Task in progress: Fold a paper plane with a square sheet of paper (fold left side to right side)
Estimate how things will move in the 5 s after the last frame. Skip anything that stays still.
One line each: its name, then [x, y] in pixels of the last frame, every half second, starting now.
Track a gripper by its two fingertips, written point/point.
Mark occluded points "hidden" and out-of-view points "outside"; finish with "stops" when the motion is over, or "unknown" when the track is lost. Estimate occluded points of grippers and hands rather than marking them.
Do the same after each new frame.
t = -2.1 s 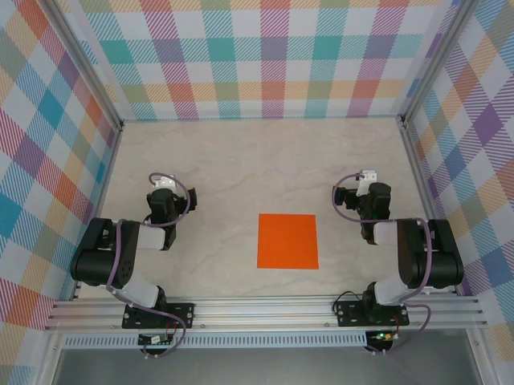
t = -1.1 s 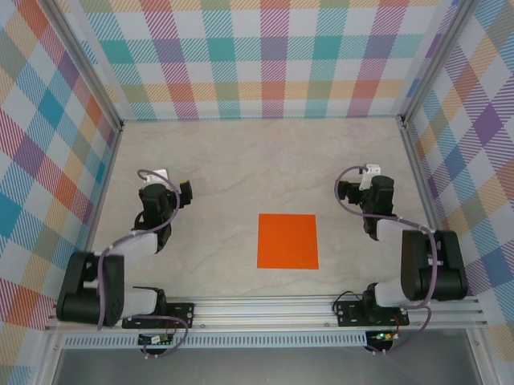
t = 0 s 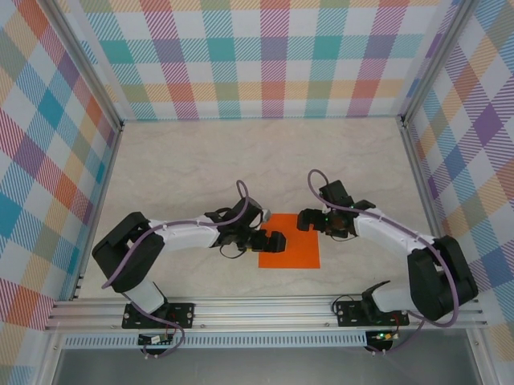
orange square paper: [289, 241] [289, 241] [285, 241] [287, 231] [303, 206] [295, 182] [283, 182] [280, 199] [278, 214] [274, 220] [270, 225]
robot's left gripper: [261, 247]/[283, 248] [266, 247]/[289, 248] [266, 247]/[289, 247] [254, 233]/[277, 232] [239, 203]/[252, 197] [251, 172]/[256, 176] [267, 177]/[270, 182] [265, 189]/[265, 189] [253, 221]/[253, 221] [250, 221]/[250, 221] [256, 216]/[267, 214]
robot's right gripper: [302, 224]/[328, 229] [294, 229]/[321, 231] [287, 235]/[307, 235] [288, 237]/[292, 238] [299, 203]/[302, 204] [296, 181]/[297, 180] [287, 183]/[287, 181] [293, 185]/[310, 182] [292, 211]/[306, 212] [289, 225]/[292, 226] [287, 228]/[290, 228]

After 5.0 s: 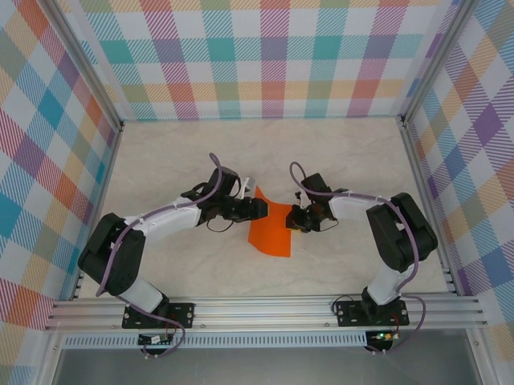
robot's left gripper: [258, 216]/[268, 214] [272, 220]/[283, 217] [274, 220]/[285, 216] [274, 220]/[284, 217] [261, 218]/[275, 215] [266, 228]/[277, 226] stops
robot's right gripper: [287, 228]/[290, 228] [288, 227]/[291, 228] [289, 209]/[297, 214] [285, 217]/[285, 217] [290, 222]/[290, 222] [290, 222]/[292, 223] [302, 221]/[311, 224] [305, 223]/[314, 227] [305, 223]/[314, 227] [301, 223]/[308, 225] [289, 225]/[291, 226]

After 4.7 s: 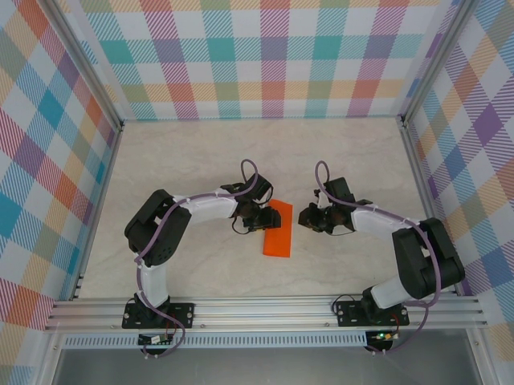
robot's left gripper: [265, 228]/[277, 227] [265, 229]/[277, 227] [260, 227]/[275, 226] [276, 220]/[283, 219] [272, 231]/[277, 231] [264, 234]/[268, 234] [267, 224]/[268, 224] [276, 225]/[276, 224] [274, 220]/[275, 220] [270, 206]/[271, 206] [273, 198]/[274, 198]
robot's right gripper: [298, 222]/[301, 224] [287, 227]/[289, 228] stops

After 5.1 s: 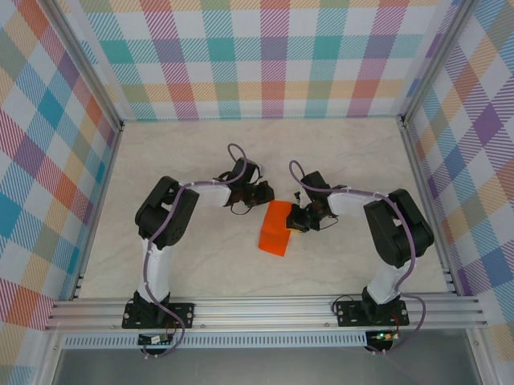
robot's left gripper: [271, 197]/[273, 197] [265, 189]/[267, 188] [277, 221]/[279, 221] [275, 225]/[277, 225] [276, 225]/[277, 225] [272, 235]/[273, 235] [268, 255]/[269, 255] [256, 228]/[263, 228] [269, 214]/[273, 213] stops
robot's right gripper: [289, 229]/[290, 229] [289, 228]/[290, 229] [288, 229]/[289, 229] [292, 222]/[293, 223] [282, 210]/[284, 210] [283, 209]/[284, 210] [282, 209]/[284, 210] [279, 193]/[293, 195] [291, 216]/[315, 220] [288, 221]/[308, 228] [281, 225]/[294, 233]

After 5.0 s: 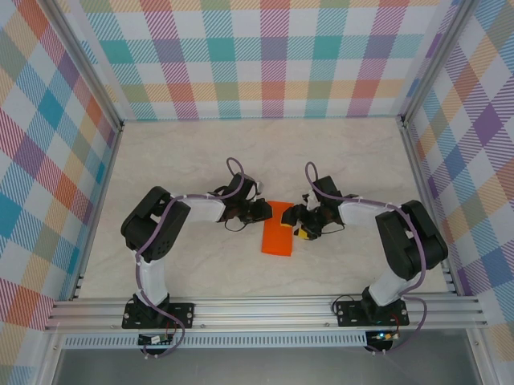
robot's left gripper: [268, 215]/[271, 215] [260, 211]/[269, 210] [269, 237]/[285, 250] [278, 241]/[296, 258] [280, 244]/[287, 250] [281, 245]/[281, 245] [274, 238]/[274, 238] [269, 236]/[269, 236] [263, 233]/[263, 233] stops
robot's right gripper: [281, 224]/[294, 233] [280, 217]/[287, 223] [279, 205]/[285, 210] [279, 206]/[286, 212] [280, 207]/[287, 213] [284, 200]/[295, 206] [303, 211]/[310, 215] [286, 238]/[287, 239] [288, 245]/[289, 245] stops

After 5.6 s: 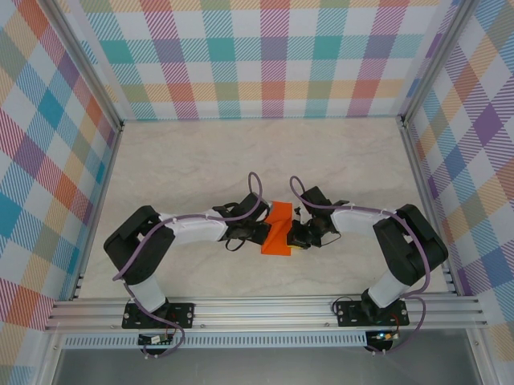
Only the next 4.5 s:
robot's left gripper: [264, 233]/[264, 233] [264, 233]/[264, 233] [266, 233]/[266, 233] [266, 233]/[266, 233] [266, 233]/[266, 233] [266, 233]/[266, 233] [266, 233]/[266, 233] [266, 233]/[266, 233] [262, 226]/[269, 229] [273, 242]/[278, 243]
robot's right gripper: [288, 245]/[289, 246] [288, 245]/[289, 246] [288, 245]/[289, 246] [287, 244]/[288, 244] [279, 228]/[280, 228] [273, 228]/[274, 229] [276, 231]/[277, 231] [279, 231]/[280, 232] stops

